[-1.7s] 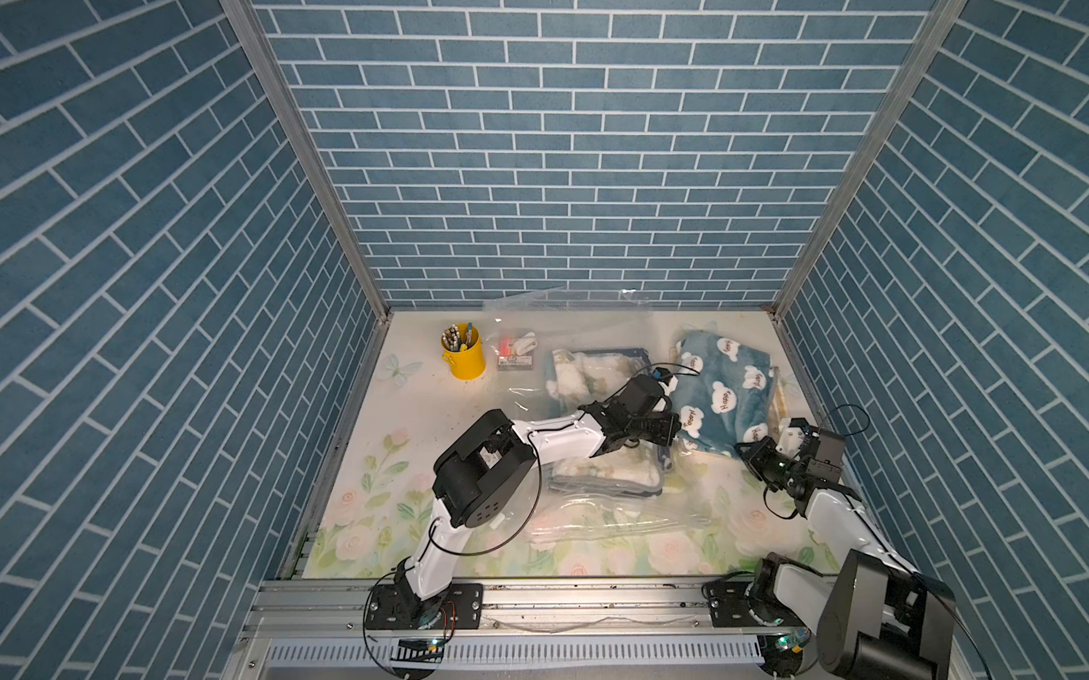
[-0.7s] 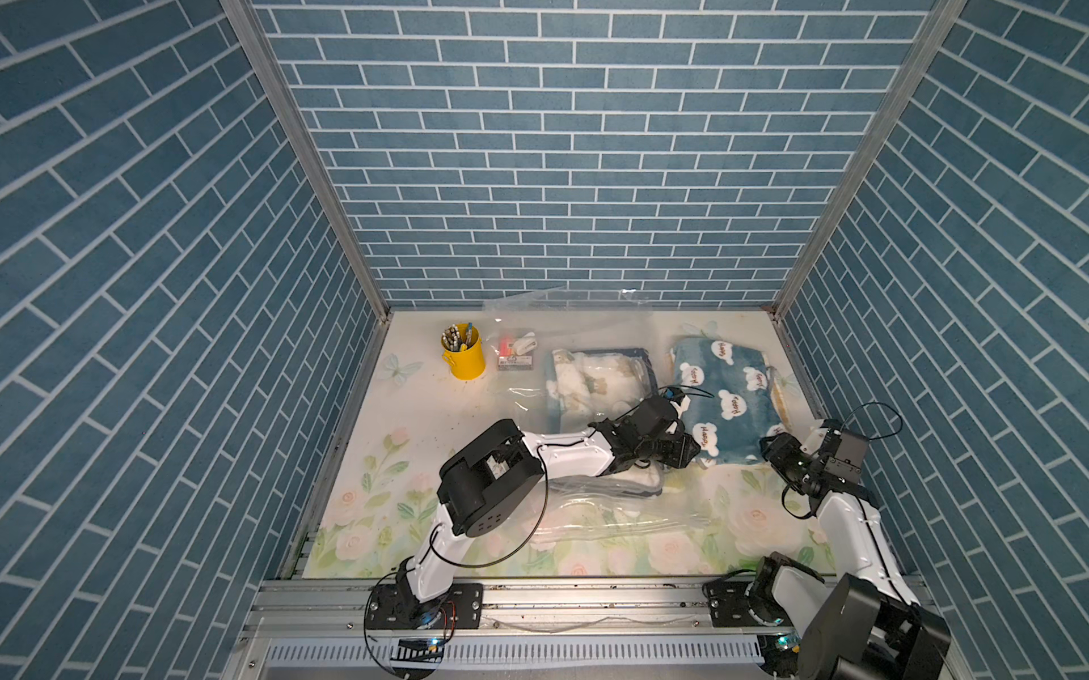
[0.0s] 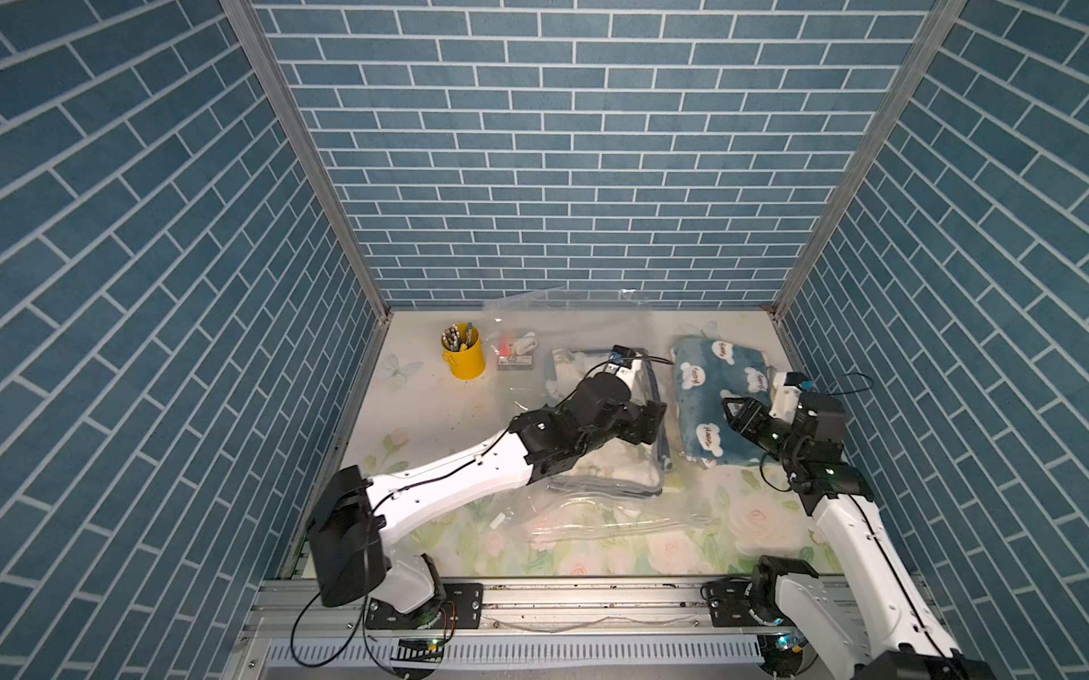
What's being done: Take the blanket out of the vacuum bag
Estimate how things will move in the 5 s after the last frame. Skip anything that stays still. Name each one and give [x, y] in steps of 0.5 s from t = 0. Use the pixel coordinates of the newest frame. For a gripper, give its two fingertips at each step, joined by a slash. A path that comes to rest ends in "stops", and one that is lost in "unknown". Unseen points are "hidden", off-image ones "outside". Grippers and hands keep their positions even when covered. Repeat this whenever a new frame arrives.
clear plastic vacuum bag: [592, 416] [587, 414] [579, 411] [572, 408] stops
yellow pen cup: [463, 354] [460, 354] [451, 356] [441, 360] stops
left gripper: [665, 411]/[657, 437] [599, 445]/[592, 460] [565, 458]/[558, 467] [590, 445]/[582, 454] [589, 458]/[581, 468] [557, 484]/[545, 494] [567, 463]/[557, 471] [578, 442]/[569, 448] [580, 432]/[573, 435] [567, 440]/[560, 444] [565, 450]/[558, 454]
right gripper: [723, 399]/[732, 425] [665, 398]/[670, 412] [627, 394]/[630, 401] [628, 382]/[632, 394] [644, 385]/[655, 407] [658, 416]/[672, 437] [653, 445]/[664, 462] [648, 474]/[657, 488] [609, 524]/[613, 530] [614, 479]/[618, 490] [611, 474]/[609, 488]

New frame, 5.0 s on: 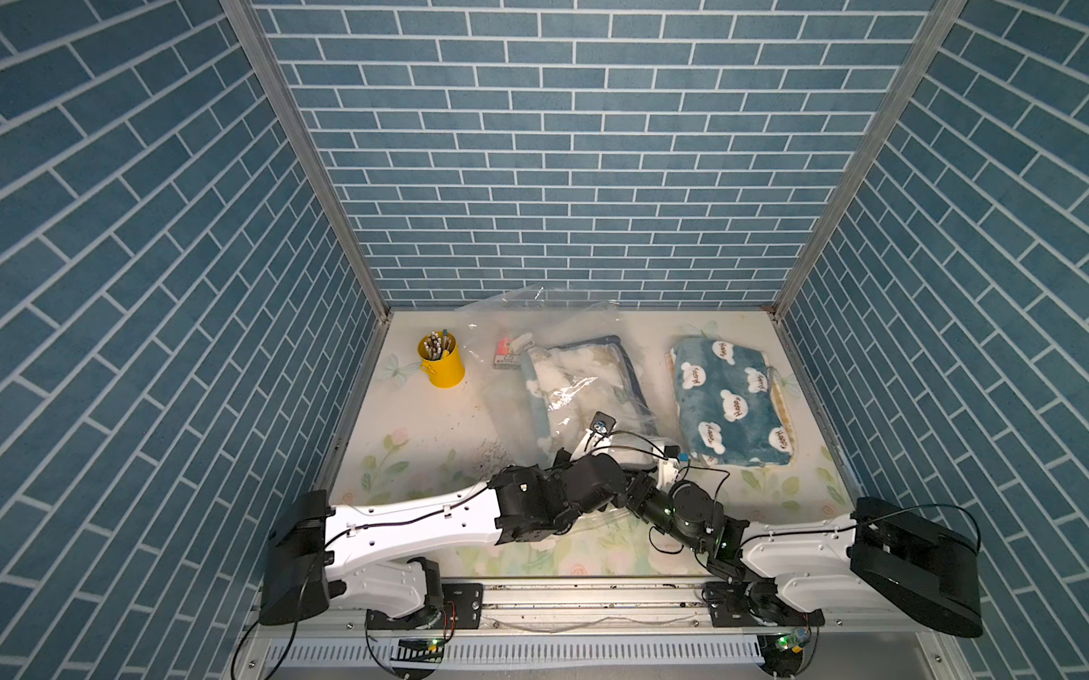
right gripper: [611, 474]/[609, 488] [607, 471]/[605, 486] [602, 467]/[601, 483] [600, 455]/[598, 470] [604, 462]/[602, 477] [606, 464]/[604, 479] [604, 457]/[601, 472] stops

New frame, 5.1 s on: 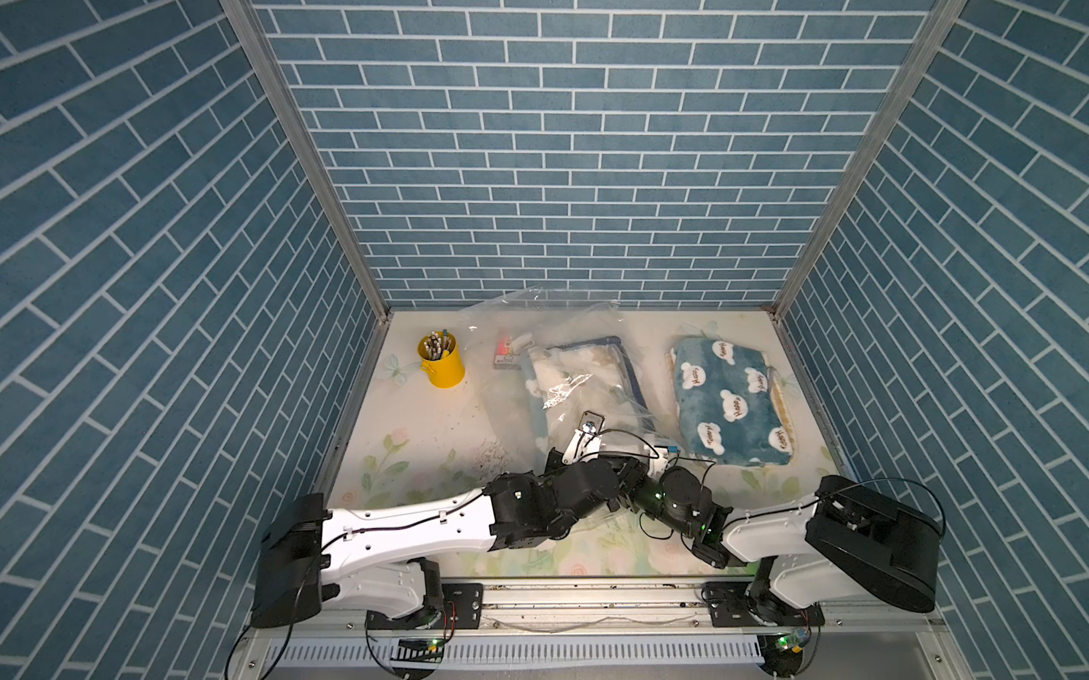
cream patterned blanket: [590, 405] [590, 405] [590, 405] [590, 405] [590, 405] [590, 405] [587, 405] [585, 405] [591, 420] [612, 441] [653, 433]
right gripper: [602, 456]/[599, 471] [601, 459]/[597, 474] [604, 449]/[599, 464] [602, 447]/[597, 463] [600, 449]/[595, 464] [597, 449]/[594, 461] [592, 445]/[590, 454] [592, 440]/[592, 447] [605, 456]/[604, 463] [630, 456]/[628, 462] [668, 420]/[663, 425]

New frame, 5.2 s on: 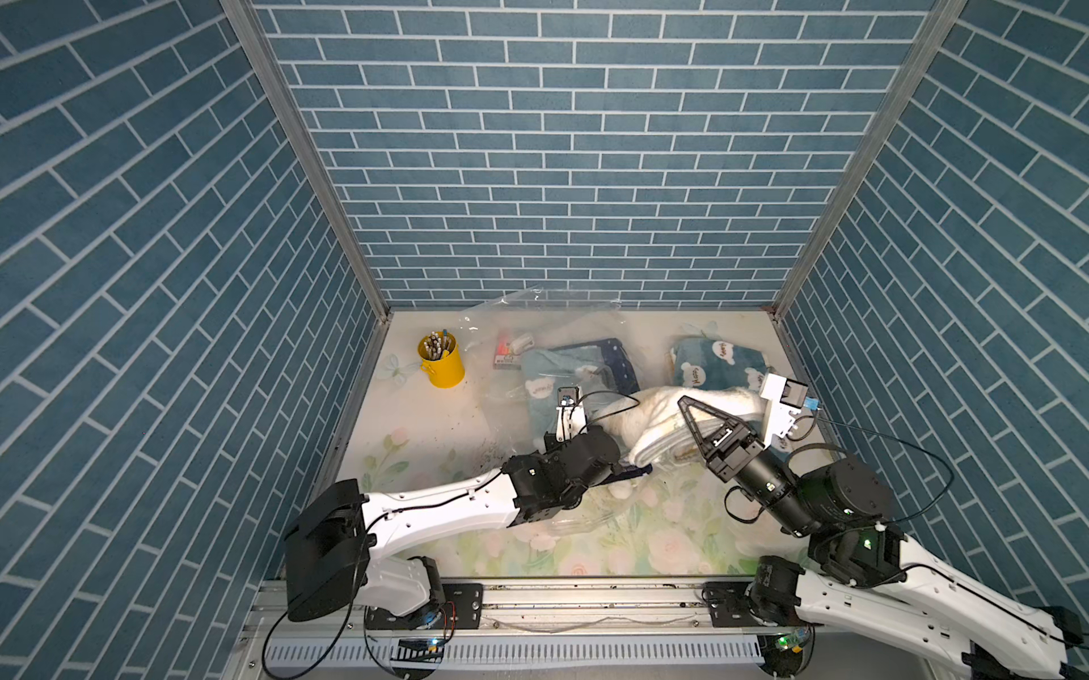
cream patterned blanket: [672, 422] [712, 340] [740, 333] [750, 327] [736, 351] [728, 381] [730, 386] stops
right gripper: [684, 398]/[679, 403] [725, 298]/[720, 303] [762, 284]/[757, 289] [775, 274]/[771, 279] [762, 329]/[758, 334] [751, 388]/[746, 393] [745, 406]/[741, 412] [740, 423]/[736, 430] [729, 428]/[727, 439] [718, 431]/[717, 439] [712, 417]/[709, 422]

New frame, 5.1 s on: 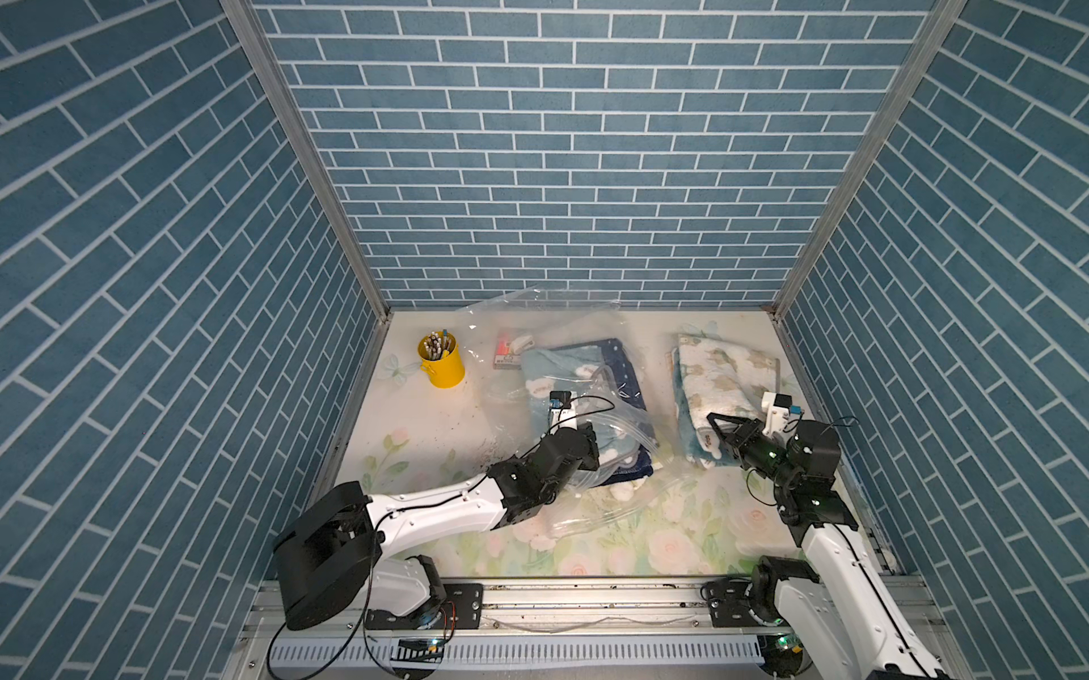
right gripper: [711, 413]/[708, 418] [710, 431]/[706, 437] [732, 419]/[732, 433] [752, 423]/[753, 441] [747, 442]/[747, 451] [757, 439]/[756, 446] [773, 430]/[769, 439] [776, 432]/[773, 440] [791, 405]/[784, 427] [761, 404]/[753, 421] [705, 409]/[715, 430]

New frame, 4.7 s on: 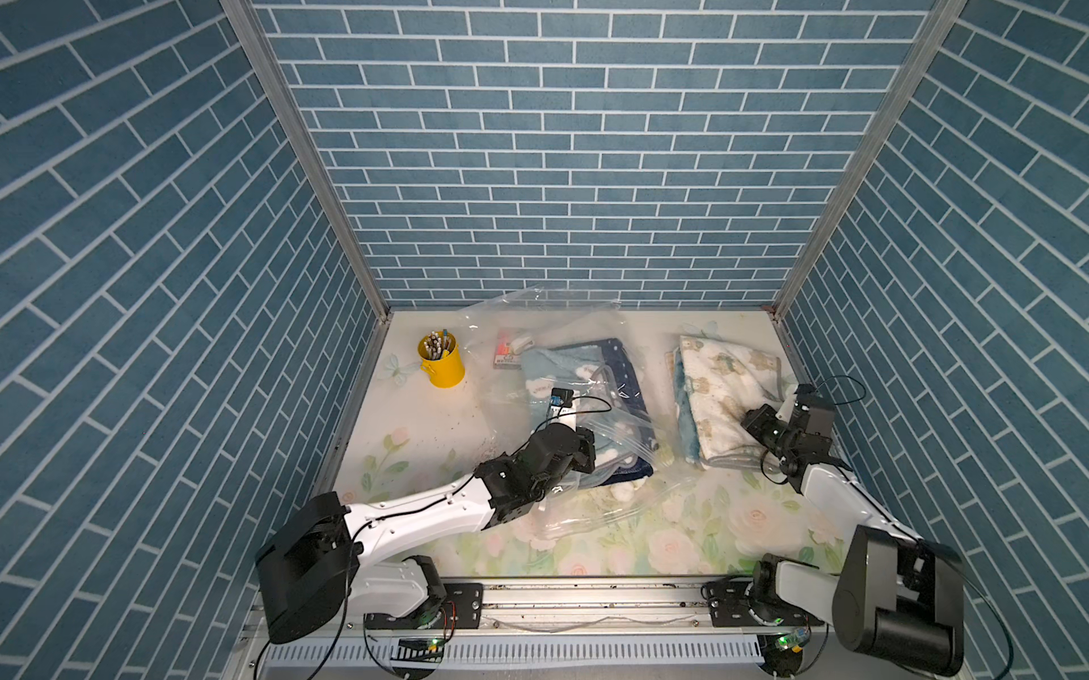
left gripper: [550, 430]/[544, 433] [556, 425]/[551, 428] [570, 414]/[565, 417] stops
right gripper: [750, 410]/[744, 425] [676, 408]/[696, 433] [638, 466]/[650, 483] [630, 488]/[642, 507] [624, 471]/[633, 488] [616, 461]/[624, 481] [613, 459]/[620, 479] [610, 457]/[616, 477] [606, 455]/[611, 475] [601, 450]/[604, 471] [595, 445]/[597, 467]

